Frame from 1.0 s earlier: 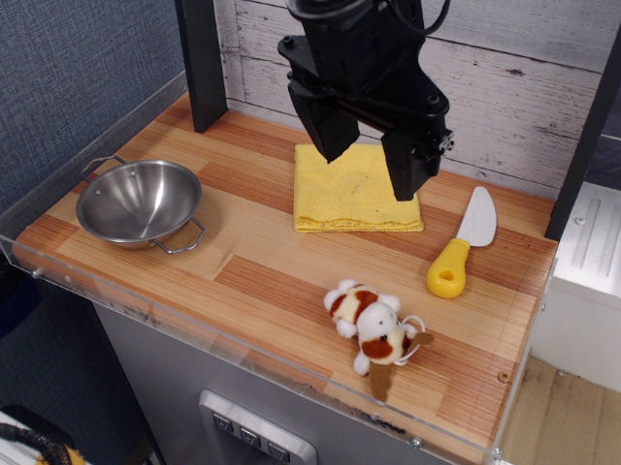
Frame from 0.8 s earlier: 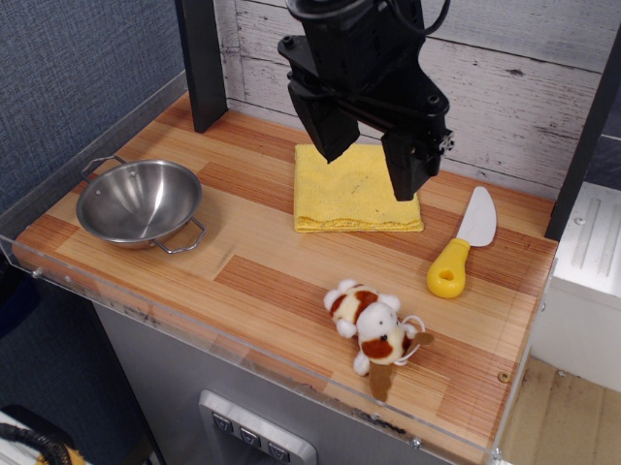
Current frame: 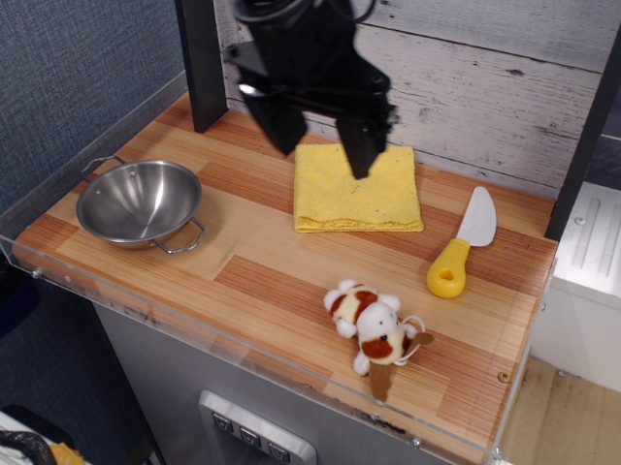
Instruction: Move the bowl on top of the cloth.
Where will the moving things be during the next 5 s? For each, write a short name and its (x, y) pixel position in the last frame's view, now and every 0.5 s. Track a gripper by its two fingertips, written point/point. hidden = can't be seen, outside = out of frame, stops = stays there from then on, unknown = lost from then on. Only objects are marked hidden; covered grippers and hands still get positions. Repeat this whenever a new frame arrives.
steel bowl with handles: (140, 203) (140, 203) (140, 203) (140, 203) (140, 203) (138, 203) (128, 205) (97, 202) (103, 196) (179, 121) (276, 73)
black robot gripper: (286, 153)/(360, 177) (214, 155)/(293, 175) (138, 162)/(215, 181) (131, 178)/(206, 199) (131, 195)/(203, 212) (141, 208)/(209, 219) (159, 221)/(191, 228) (137, 214)/(159, 221) (144, 199)/(161, 205) (219, 128)/(236, 137) (316, 83)/(333, 94)

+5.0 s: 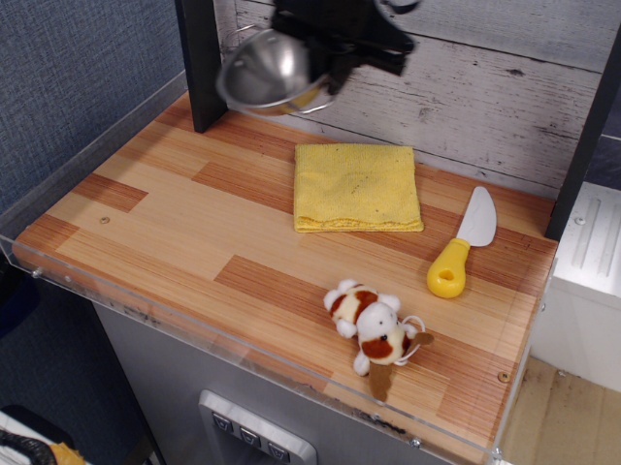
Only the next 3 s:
steel bowl with handles: (276, 73) (360, 109) (383, 140) (356, 165) (350, 174) stops
black robot gripper: (316, 83)/(333, 94) (400, 125)/(416, 138) (420, 160)/(437, 173) (389, 182)/(405, 195) (381, 200)/(401, 214) (367, 191)/(408, 215) (353, 183)/(415, 215)

